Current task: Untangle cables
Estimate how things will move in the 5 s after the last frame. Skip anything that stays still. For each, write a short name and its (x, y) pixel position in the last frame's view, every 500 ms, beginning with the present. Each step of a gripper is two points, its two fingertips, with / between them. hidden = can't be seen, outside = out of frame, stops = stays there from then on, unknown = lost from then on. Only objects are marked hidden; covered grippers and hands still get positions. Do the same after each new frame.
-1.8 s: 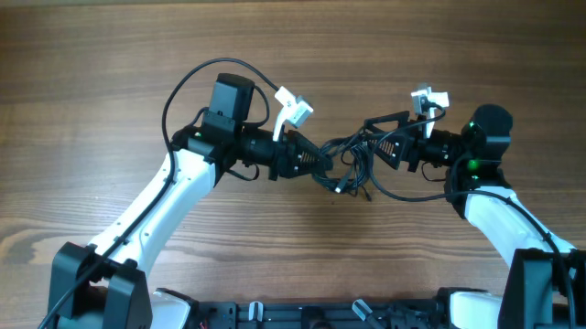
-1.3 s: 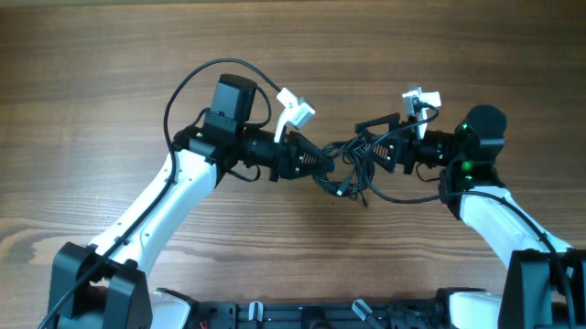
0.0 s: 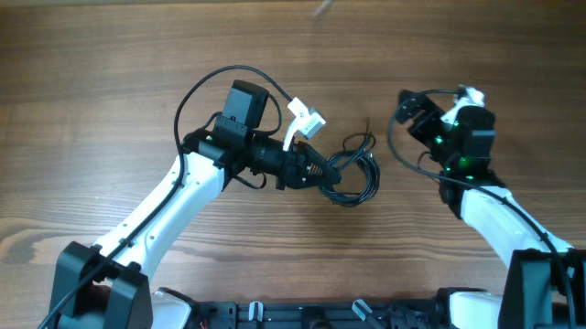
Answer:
tangled black cables: (352, 173) (344, 178) (337, 183) (334, 184) (333, 176) (329, 155) (317, 146) (319, 143) (318, 139) (323, 133) (328, 127)
robot's left gripper: (340, 178)/(340, 179) (321, 186)/(322, 186) (319, 186)/(320, 186) (327, 186)/(327, 186) (323, 187)/(323, 187) (315, 162)/(315, 162) (304, 154)/(304, 154) (309, 150)/(311, 149) (309, 140)/(310, 140) (315, 126)/(315, 126) (328, 131)/(329, 131)
robot's right gripper: (405, 95)/(431, 116) (408, 116)/(426, 144) (367, 132)/(371, 161) (344, 151)/(346, 173) (345, 140)/(345, 140) (344, 135)/(344, 135) (312, 145)/(313, 145) (314, 150)/(315, 150) (347, 130)/(360, 153) (325, 150)/(331, 173) (327, 148)/(331, 169)

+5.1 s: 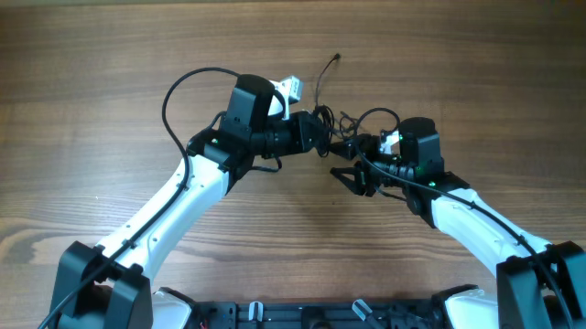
tangled black cables: (329, 126) (327, 128) (335, 131) (335, 139) (331, 144) (331, 148) (326, 154) (324, 155) (316, 152) (286, 135) (284, 133)
robot's left gripper: (326, 133)/(326, 133) (314, 141)/(315, 141) (339, 141)/(339, 141) (304, 127)/(317, 120) (322, 160)/(335, 160) (306, 145)/(319, 145) (317, 156)/(317, 156) (303, 165)/(316, 165) (311, 169)/(312, 169) (279, 151)/(280, 151) (278, 150)/(278, 150)
robot's right gripper: (327, 148)/(332, 169) (328, 146)/(332, 168) (328, 148)/(332, 165) (337, 150)/(338, 150) (338, 146)/(339, 147) (334, 151)/(335, 151) (332, 154)/(333, 154) (329, 154)/(330, 154) (330, 155)/(333, 155) (317, 164)/(329, 165) (295, 155)/(308, 154)

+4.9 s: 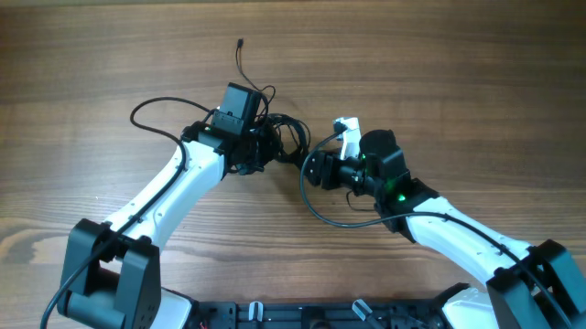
tangled black cables: (284, 133) (285, 133) (288, 133) (266, 140) (250, 138) (270, 143) (280, 142) (280, 128) (266, 98) (282, 108) (277, 108)
robot's left gripper: (277, 150)/(277, 150) (280, 151)/(280, 151) (287, 150)/(287, 150) (247, 148)/(247, 148) (229, 142)/(229, 142) (262, 151)/(262, 151) (265, 153)/(266, 152) (277, 136)/(277, 136) (248, 99)/(248, 99) (270, 108)/(270, 108) (265, 106)/(265, 106)
robot's right gripper: (296, 158)/(310, 157) (300, 153)/(312, 153) (309, 154)/(310, 154) (311, 156)/(312, 156) (310, 155)/(323, 159) (284, 173)/(303, 180) (305, 160)/(324, 174) (317, 165)/(325, 170) (323, 148)/(335, 155) (283, 139)/(289, 158) (294, 121)/(296, 154)

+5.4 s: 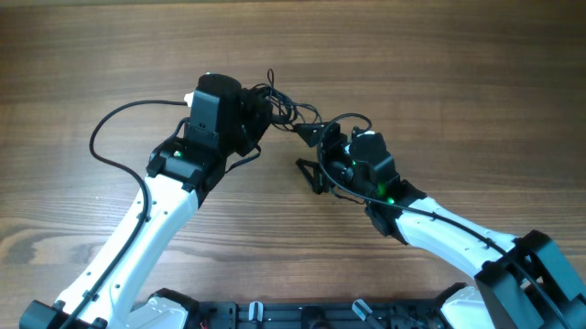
tangled black cables: (281, 108) (303, 119) (301, 128) (274, 129) (255, 132) (281, 140) (287, 152) (289, 153) (291, 155) (297, 155) (296, 153)
robot's left gripper: (270, 106)/(270, 106) (303, 123)/(303, 123) (313, 130)/(314, 130) (256, 101)/(256, 101) (229, 102)/(229, 102) (269, 114)/(269, 113) (272, 101)/(272, 101) (260, 103)/(260, 103) (273, 109)/(273, 108) (294, 119)/(294, 118) (273, 113)/(273, 113)
robot's right gripper: (296, 127)/(299, 160) (311, 131)/(312, 150) (311, 139)/(311, 140) (300, 185)/(301, 185) (310, 168)/(337, 187) (302, 147)/(307, 166) (309, 207)/(313, 210) (282, 180)/(309, 197) (268, 160)/(294, 151) (283, 155)/(290, 153) (276, 156)/(298, 151)

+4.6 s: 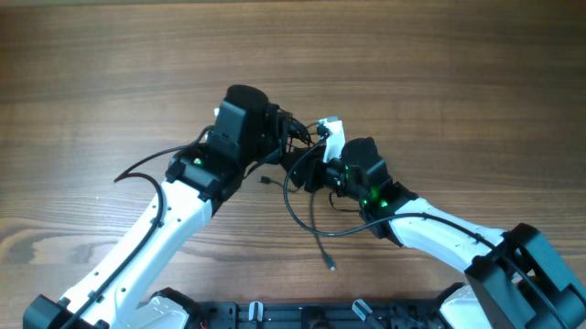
tangled black cables: (299, 155) (295, 153) (286, 153) (277, 149) (267, 144) (266, 145) (300, 168) (323, 181) (328, 177) (333, 173) (328, 165)
robot's left gripper: (288, 115)/(288, 115) (273, 114)/(273, 114) (270, 116)/(270, 116) (228, 89)/(228, 89) (206, 78)/(206, 78) (266, 140)/(266, 140) (318, 181)/(318, 181) (294, 156)/(318, 173) (294, 155)/(331, 143) (321, 148)/(325, 146) (307, 148)/(307, 148)
robot's right gripper: (279, 156)/(294, 152) (278, 156)/(296, 152) (285, 160)/(285, 160) (291, 201)/(292, 201) (283, 205)/(316, 201) (310, 172)/(336, 162) (308, 179)/(318, 154) (331, 159)/(332, 159) (333, 158)/(334, 159) (334, 161)/(335, 162) (330, 159)/(354, 173)

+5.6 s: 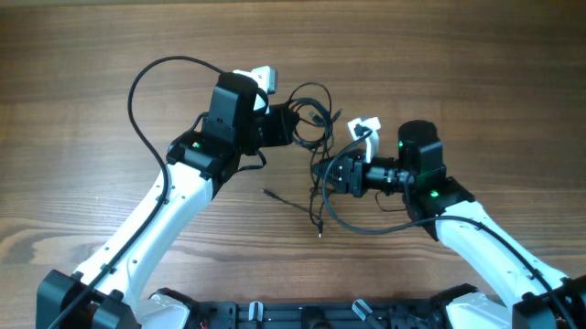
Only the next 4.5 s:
tangled black cables: (313, 151) (311, 142) (330, 168) (340, 175) (344, 179) (346, 175) (343, 163) (340, 167) (355, 173) (360, 177)
robot's left gripper: (297, 116)/(297, 116) (278, 114)/(278, 114) (311, 132)/(311, 132) (326, 144)/(327, 144) (346, 155)/(347, 156) (306, 146)/(329, 154) (317, 147)/(345, 145) (338, 139)/(338, 139) (275, 141)/(275, 141) (235, 118)/(249, 111)
robot's right gripper: (314, 168)/(319, 165) (363, 152)/(375, 158) (345, 146)/(354, 137) (347, 139)/(351, 134) (343, 131)/(347, 129) (397, 138)/(397, 139) (365, 122)/(365, 122) (363, 125)/(363, 125) (440, 150)/(440, 150) (404, 134)/(419, 159)

